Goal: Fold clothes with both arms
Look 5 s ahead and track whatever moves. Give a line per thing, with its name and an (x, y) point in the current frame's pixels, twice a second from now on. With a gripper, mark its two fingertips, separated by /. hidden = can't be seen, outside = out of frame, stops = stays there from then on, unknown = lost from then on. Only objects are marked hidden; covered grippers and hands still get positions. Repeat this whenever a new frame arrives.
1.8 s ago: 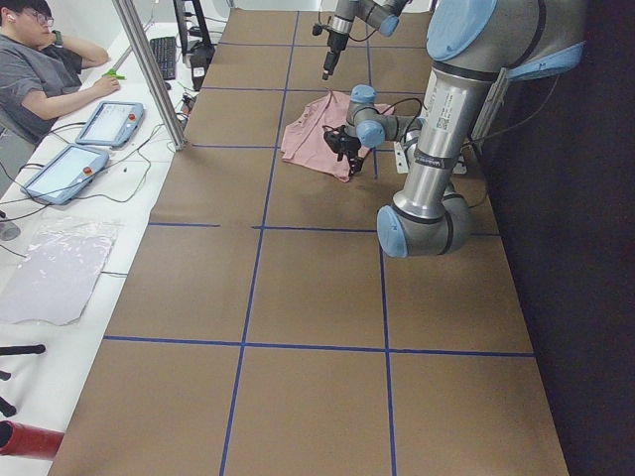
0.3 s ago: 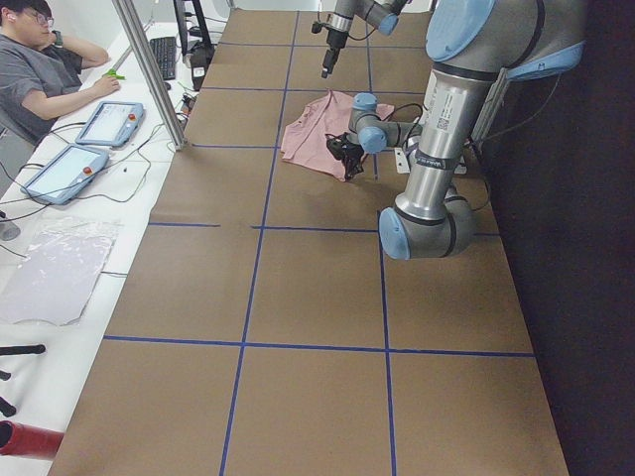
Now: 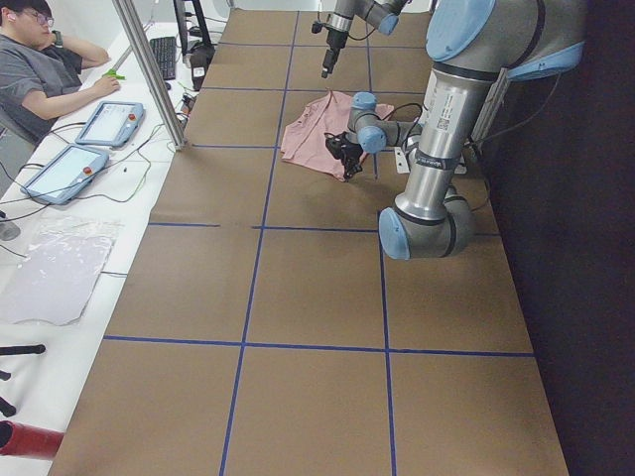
pink shirt: (331, 134) (325, 140) (315, 148) (304, 153) (296, 156) stops
robot's left gripper: (346, 178)/(346, 178) (325, 180)/(325, 180) (284, 184)/(284, 183) (247, 174)/(247, 174) (231, 169)/(231, 168) (229, 171)/(228, 158) (257, 175)/(253, 155) (318, 174)/(306, 157) (355, 181)/(340, 167) (364, 184)/(349, 171) (364, 189)/(349, 176)

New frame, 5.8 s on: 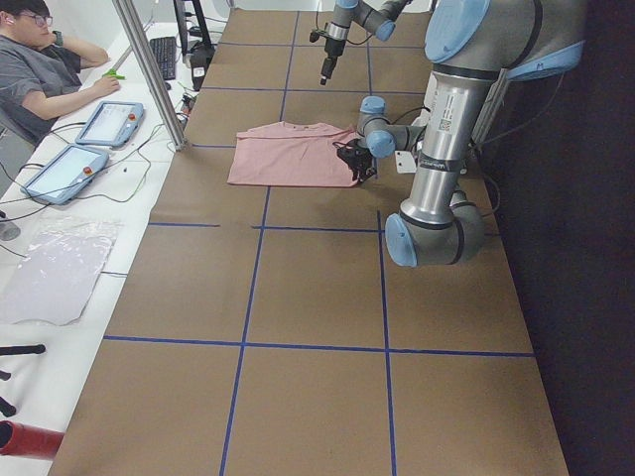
pink shirt: (295, 155) (295, 155) (295, 155) (295, 155) (295, 155) (295, 155) (295, 155) (295, 155) (297, 154) (299, 153) (309, 153)
robot's left gripper: (359, 185)/(353, 181) (357, 181)/(357, 180) (356, 178)/(356, 178) (356, 174)/(356, 173) (356, 172)/(355, 172) (355, 172)/(355, 171) (355, 172)/(355, 172) (355, 172)/(355, 172) (356, 172)/(356, 172) (358, 167)/(357, 167) (378, 157)/(378, 156)
robot's right gripper: (322, 85)/(327, 80) (322, 86)/(327, 80) (324, 99)/(330, 90) (333, 120)/(343, 110) (336, 140)/(347, 129) (338, 140)/(348, 129) (339, 140)/(349, 129) (342, 138)/(346, 134) (344, 136)/(344, 135) (346, 128)/(346, 128) (360, 123)/(360, 123)

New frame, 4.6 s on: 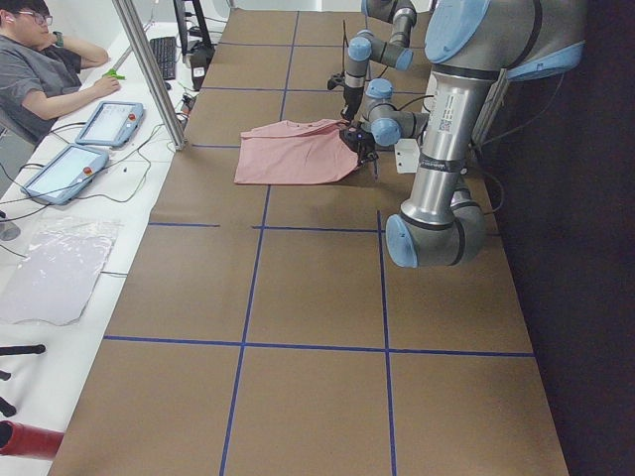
pink shirt: (300, 153) (312, 153) (316, 154) (315, 155) (307, 155) (296, 156) (292, 156) stops
robot's left gripper: (360, 165)/(359, 165) (382, 154)/(382, 154) (380, 150)/(380, 150) (355, 149)/(355, 148) (302, 153)/(302, 152) (248, 177)/(244, 167) (246, 182)/(238, 161) (233, 184)/(228, 161) (222, 195)/(218, 171) stops
robot's right gripper: (348, 126)/(348, 126) (363, 122)/(363, 122) (354, 118)/(355, 118) (330, 117)/(330, 117) (294, 120)/(294, 120) (251, 124)/(258, 121) (243, 121)/(256, 114) (257, 116)/(265, 103) (284, 135)/(285, 119) (287, 142)/(284, 125) (263, 126)/(261, 108)

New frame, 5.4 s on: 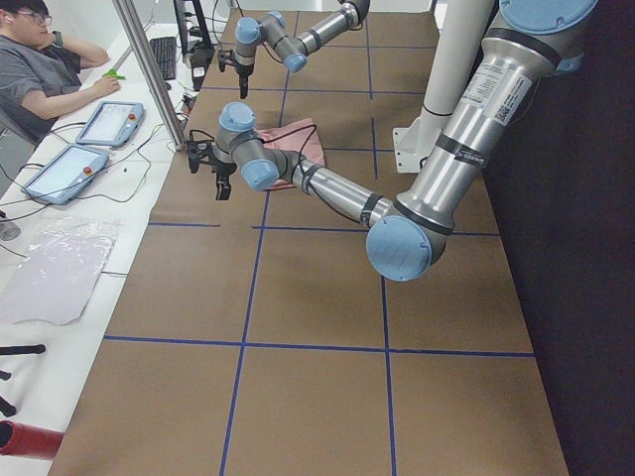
robot's left gripper: (218, 199)/(214, 174) (214, 196)/(215, 170) (198, 231)/(212, 206) (214, 287)/(234, 257) (232, 347)/(251, 313) (242, 356)/(257, 321) (249, 345)/(261, 311) stops
robot's right gripper: (242, 96)/(241, 80) (256, 52)/(256, 41) (279, 13)/(277, 5) outside outside outside (303, 1)/outside (299, 12)/(300, 5) (299, 18)/(298, 12) stops

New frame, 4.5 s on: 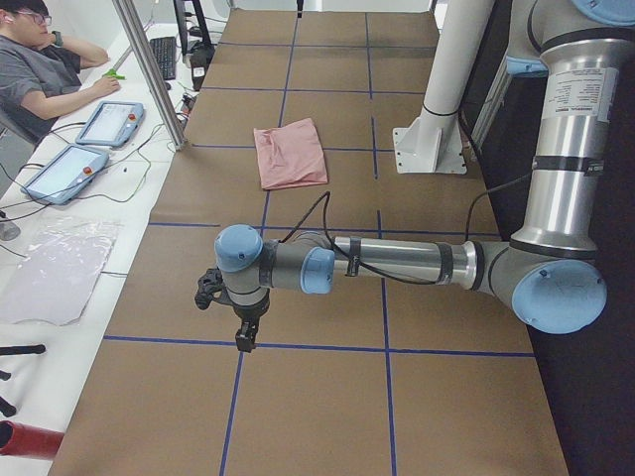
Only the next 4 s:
robot's right gripper: (299, 19)/(299, 13) (298, 20)/(298, 13) (296, 15)/(296, 9) (298, 11)/(298, 6) (300, 9)/(301, 2) (309, 10)/(308, 3) stops

